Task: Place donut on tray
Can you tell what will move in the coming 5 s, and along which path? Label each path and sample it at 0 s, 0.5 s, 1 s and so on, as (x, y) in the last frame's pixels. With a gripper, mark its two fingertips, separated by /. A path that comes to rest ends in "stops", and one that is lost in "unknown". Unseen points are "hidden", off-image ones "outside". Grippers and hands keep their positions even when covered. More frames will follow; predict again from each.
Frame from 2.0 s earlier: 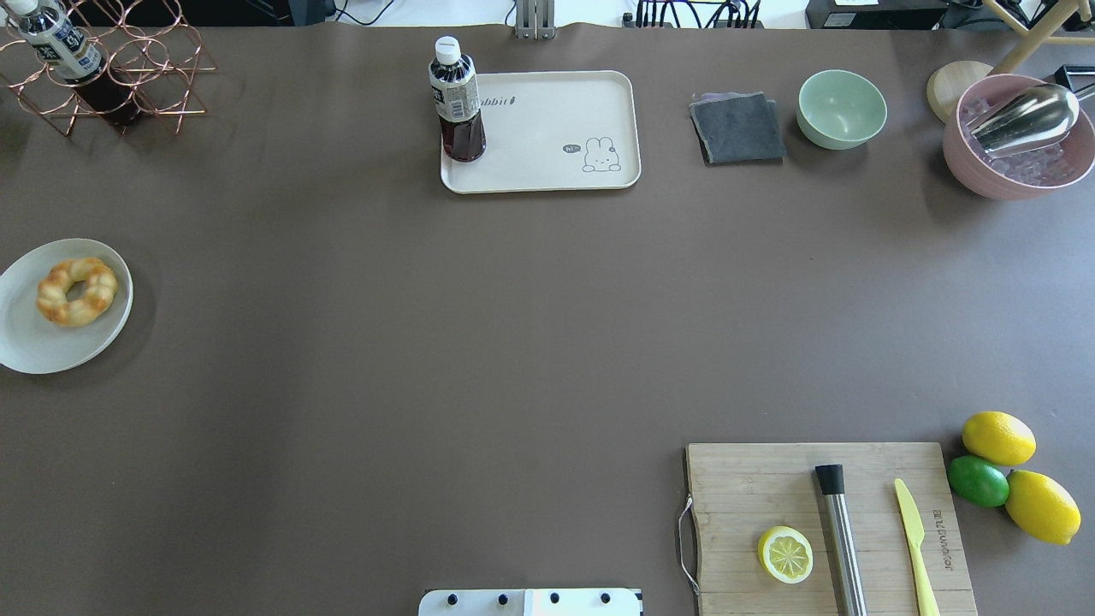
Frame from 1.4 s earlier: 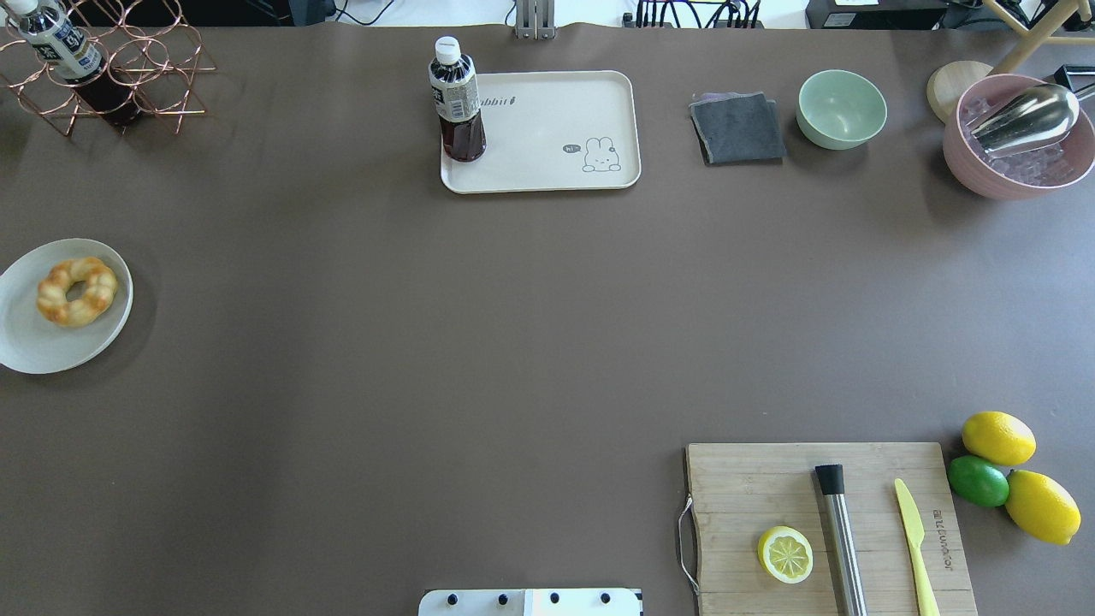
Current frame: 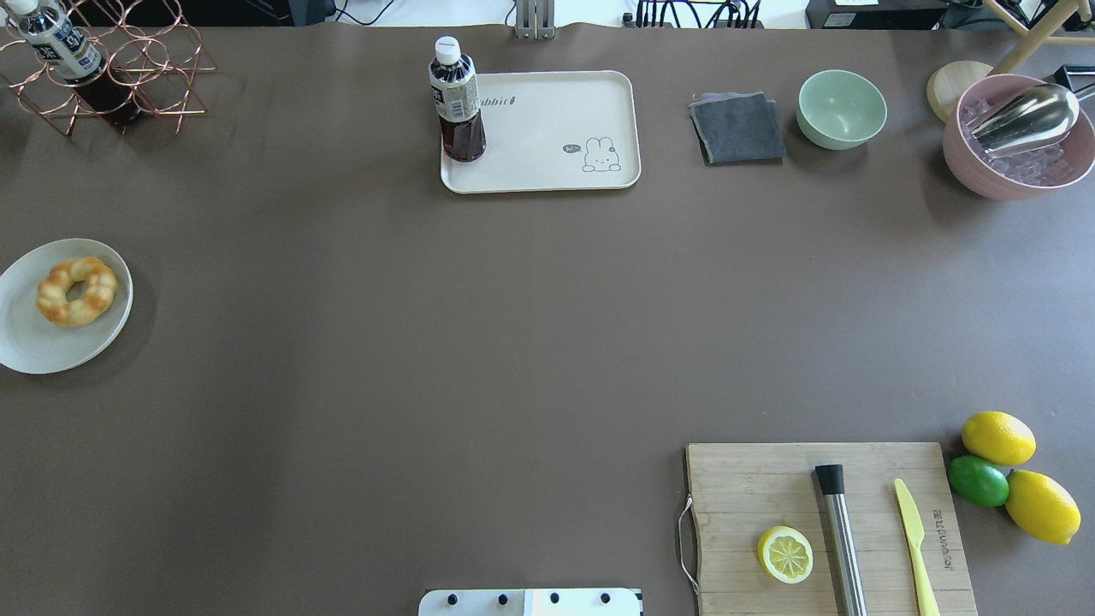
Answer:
white round plate: (60, 306) (60, 306) (60, 306) (60, 306) (60, 306) (60, 306) (60, 306) (63, 303) (82, 289) (112, 274) (213, 232)
golden twisted donut: (77, 291) (77, 291) (77, 291) (77, 291) (77, 291) (77, 291) (77, 291) (81, 289) (101, 279) (129, 266) (230, 220)
robot's left gripper: outside outside outside outside outside outside outside/(19, 291) outside/(8, 298) (18, 288)/(22, 288) (57, 246)/(60, 245) (219, 249)/(221, 248)
robot's right gripper: outside outside outside outside outside outside outside outside outside outside (990, 188)/(1055, 202)

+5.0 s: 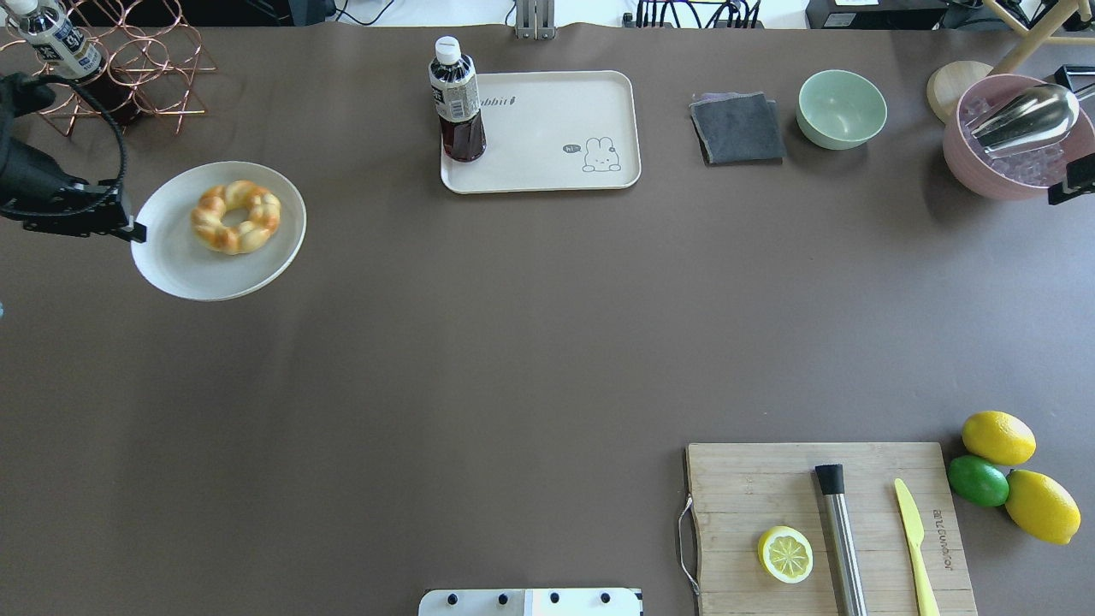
white round plate: (219, 229) (449, 248) (563, 274) (607, 293) (611, 289) (613, 287) (613, 287) (610, 272) (604, 236) (586, 183) (571, 124)
golden twisted donut: (236, 217) (455, 228) (563, 251) (604, 269) (607, 265) (609, 263) (609, 262) (608, 249) (605, 215) (593, 166) (584, 111)
robot's left gripper: (230, 250)/(232, 249) (380, 270)/(383, 269) (487, 302)/(489, 300) (525, 323)/(528, 321) (529, 322)/(532, 321) (532, 320)/(535, 318) (531, 318)/(536, 316) (492, 329)/(543, 300) (443, 334)/(511, 293) (439, 330)/(507, 289) (436, 325)/(504, 284)
robot's right gripper: (981, 187)/(1046, 201) (834, 212)/(898, 232) (741, 250)/(805, 274) (682, 279)/(746, 307) (666, 294)/(721, 319) (673, 304)/(704, 318) (681, 314)/(686, 316) (681, 310)/(685, 311) (659, 254)/(662, 256) (614, 196)/(616, 198) (597, 154)/(598, 157)

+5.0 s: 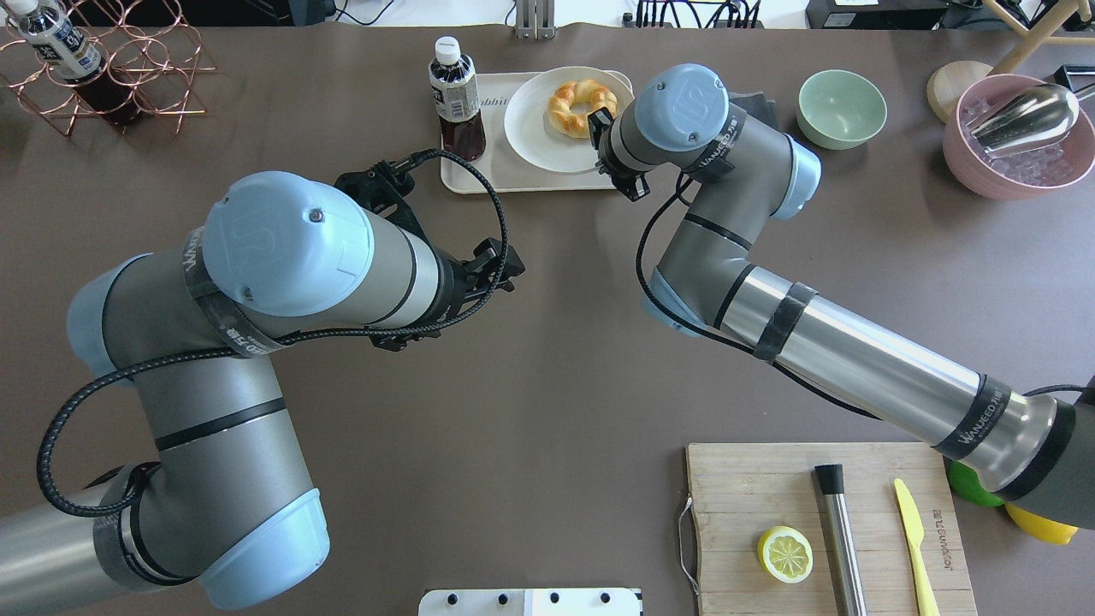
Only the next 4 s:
robot's left gripper: (436, 325)/(503, 284) (432, 322)/(499, 280) (429, 317)/(496, 276) (365, 242)/(436, 207) (219, 206)/(297, 198) outside/(54, 202) outside outside outside
robot's right gripper: (597, 152)/(599, 155) (583, 149)/(584, 152) (564, 137)/(578, 163) (583, 73)/(627, 122) (790, 61)/(850, 88) (1024, 100)/(1085, 95) outside outside outside

